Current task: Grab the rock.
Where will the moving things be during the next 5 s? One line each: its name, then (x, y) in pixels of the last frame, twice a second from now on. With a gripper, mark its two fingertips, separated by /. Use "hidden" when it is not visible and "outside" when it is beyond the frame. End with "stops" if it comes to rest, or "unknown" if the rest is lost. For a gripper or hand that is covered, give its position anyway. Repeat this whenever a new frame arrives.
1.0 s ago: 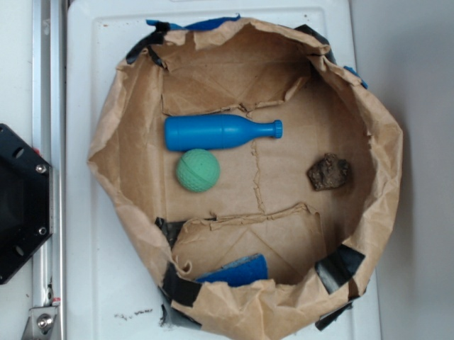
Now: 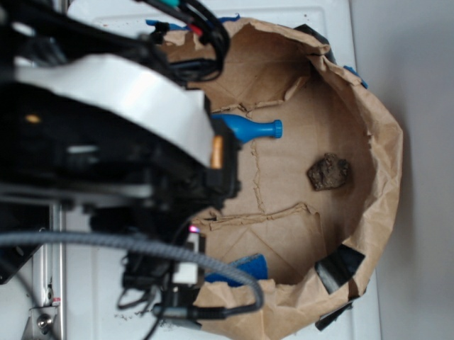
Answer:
robot's right gripper: (191, 131)/(192, 230) (242, 136)/(245, 211) (258, 135)/(265, 203) (281, 159)/(288, 226) (305, 145)/(312, 210) (293, 133)/(300, 195) (292, 137)/(300, 198) (299, 137)/(310, 197) (308, 128)/(321, 187) (316, 129)/(331, 188) (320, 134)/(334, 192)

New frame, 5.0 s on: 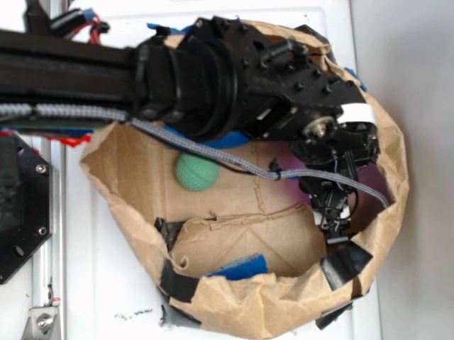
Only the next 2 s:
robot's right gripper: (320, 134)/(334, 192) (321, 130)/(336, 185) (323, 137)/(335, 179) (319, 140)/(331, 182) (271, 127)/(277, 178)

